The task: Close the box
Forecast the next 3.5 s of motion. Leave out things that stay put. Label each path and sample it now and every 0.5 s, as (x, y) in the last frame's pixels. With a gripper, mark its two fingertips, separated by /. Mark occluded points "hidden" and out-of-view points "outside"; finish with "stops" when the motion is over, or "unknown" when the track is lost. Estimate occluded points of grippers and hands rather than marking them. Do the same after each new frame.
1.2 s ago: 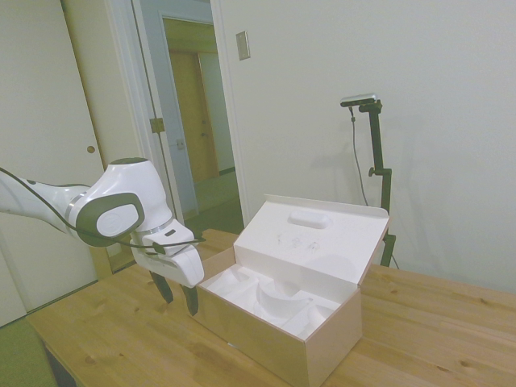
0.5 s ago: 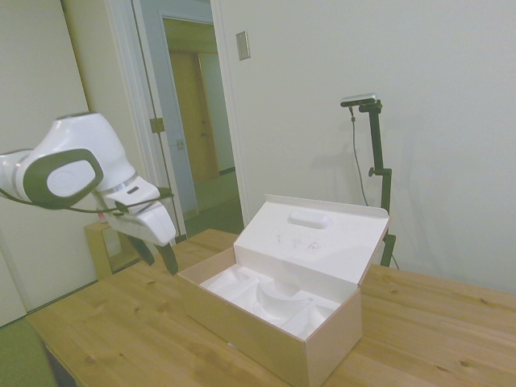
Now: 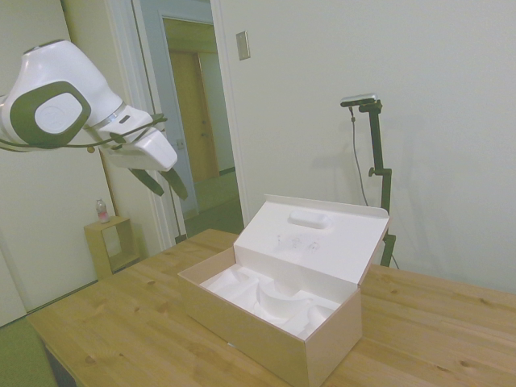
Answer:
gripper: (182, 202)/(160, 199) (222, 174)/(200, 173) (265, 145)/(242, 149) (294, 140)/(270, 144) (307, 164)/(285, 166) (317, 183)/(295, 184) (320, 202)/(298, 200) (296, 184)/(273, 180)

